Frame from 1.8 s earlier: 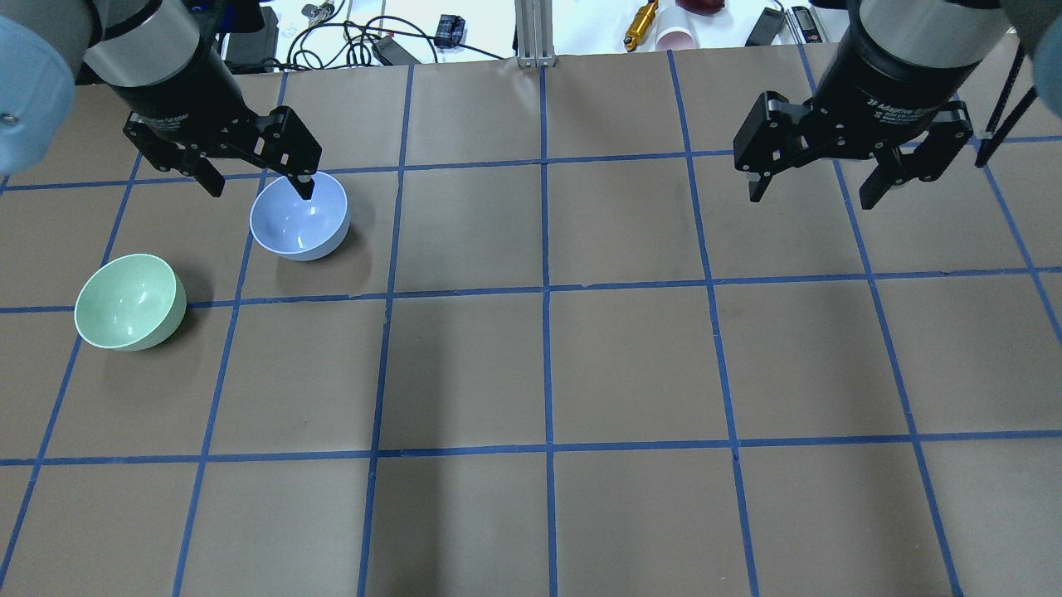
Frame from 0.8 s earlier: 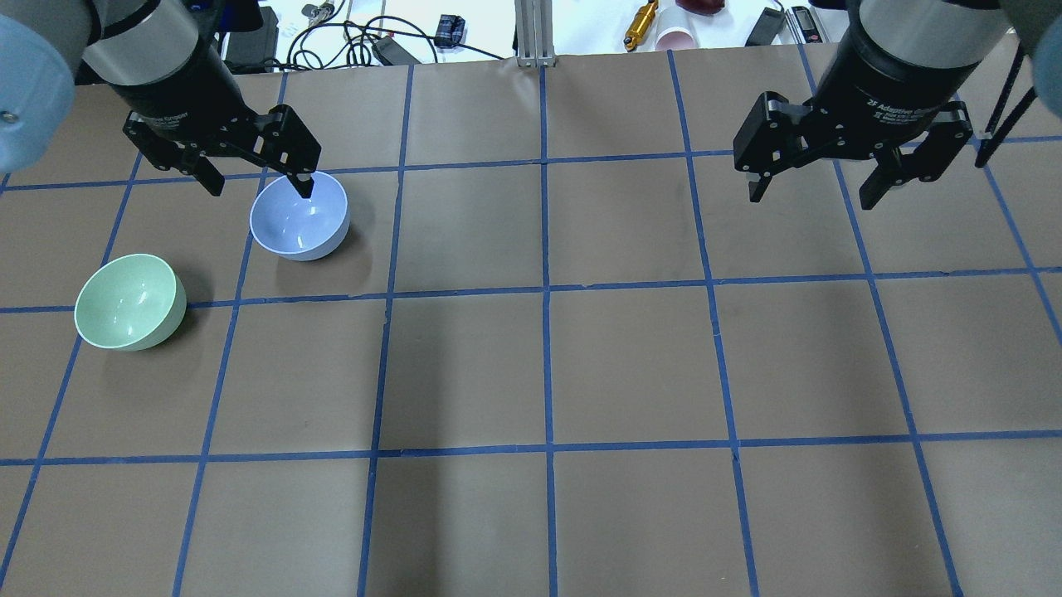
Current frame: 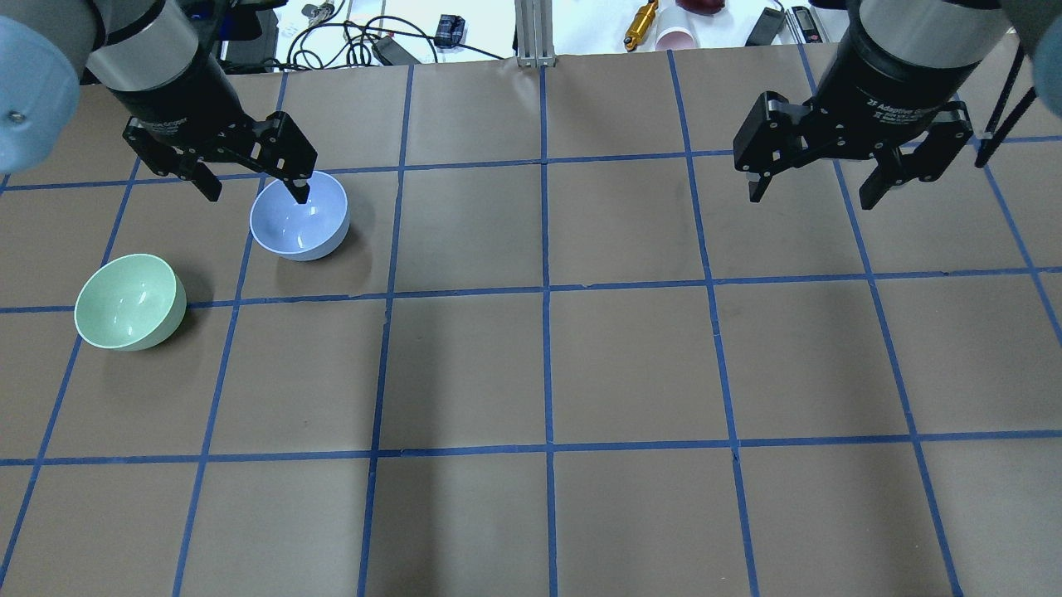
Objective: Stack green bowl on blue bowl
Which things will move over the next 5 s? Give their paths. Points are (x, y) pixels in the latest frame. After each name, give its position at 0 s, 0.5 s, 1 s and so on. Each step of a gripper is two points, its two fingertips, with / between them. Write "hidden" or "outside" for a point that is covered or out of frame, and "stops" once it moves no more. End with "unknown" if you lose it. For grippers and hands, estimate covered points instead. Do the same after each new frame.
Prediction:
robot's left gripper: (221, 195)/(302, 197) (156, 207)/(233, 206) (84, 266)/(154, 257) (58, 291)/(123, 276) (55, 289)/(114, 280) (61, 298)/(115, 293) (80, 320)/(131, 316) (82, 323)/(131, 318) (84, 323)/(131, 319) (95, 330)/(122, 327) (109, 326)/(115, 325)

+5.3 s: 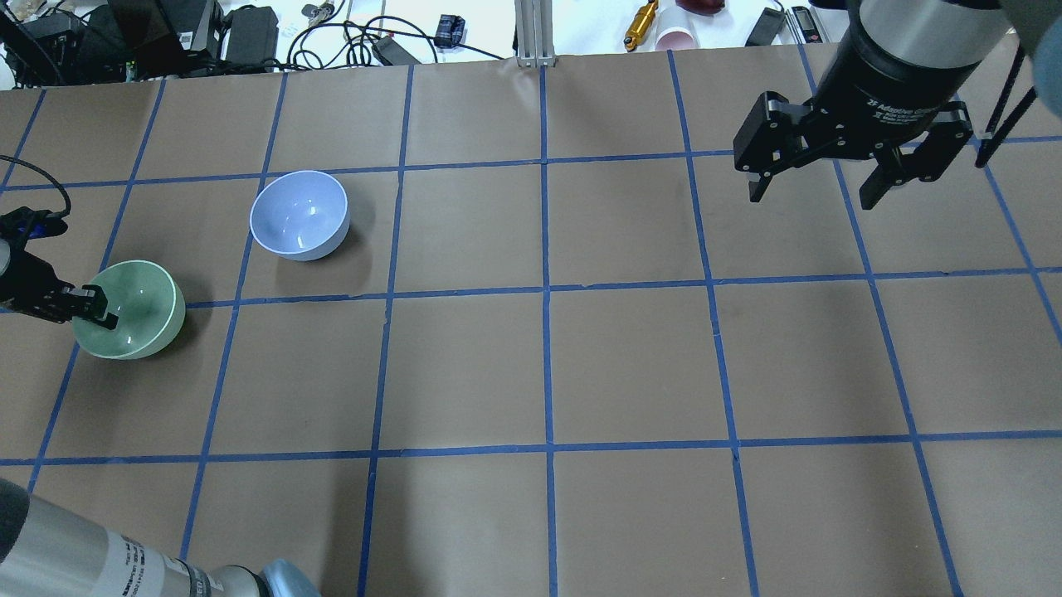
green bowl: (128, 310) (128, 307) (124, 291) (118, 255) (170, 202) (235, 175) (272, 175) (276, 184) (291, 203) stops
robot's left gripper: (108, 324)/(114, 324) (105, 322)/(111, 321) (99, 308)/(104, 307) (94, 271)/(99, 270) (148, 220)/(153, 219) (208, 196)/(213, 194) (248, 198)/(254, 196) (245, 206)/(251, 204) (242, 211)/(255, 207) (214, 201)/(260, 187) (201, 159)/(263, 147)

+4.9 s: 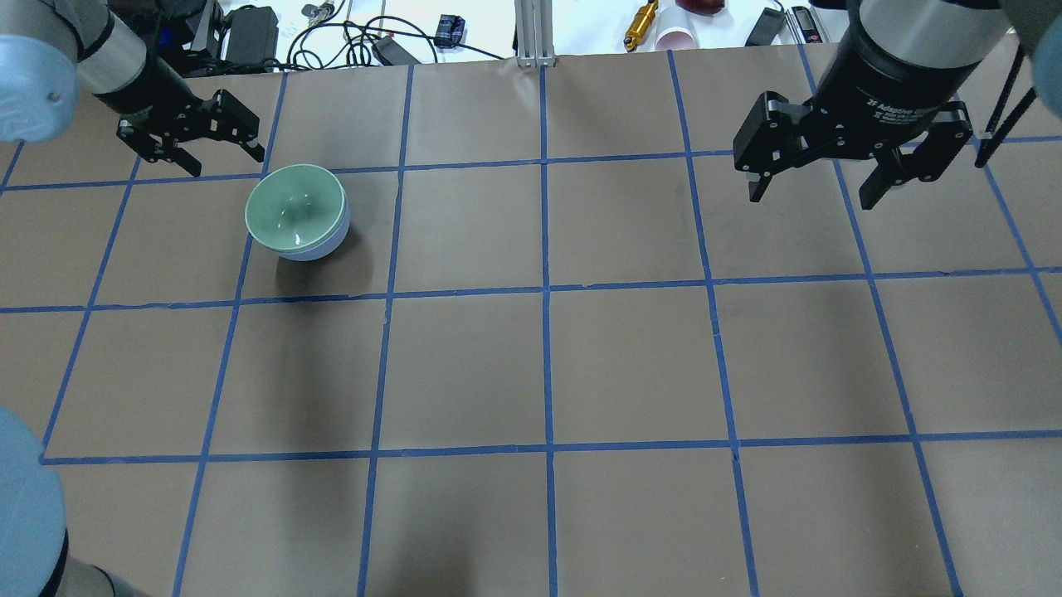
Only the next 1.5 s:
robot's left gripper: (202, 170)/(261, 156) (217, 133)/(291, 129) (254, 150)/(336, 149) (252, 171)/(336, 170)

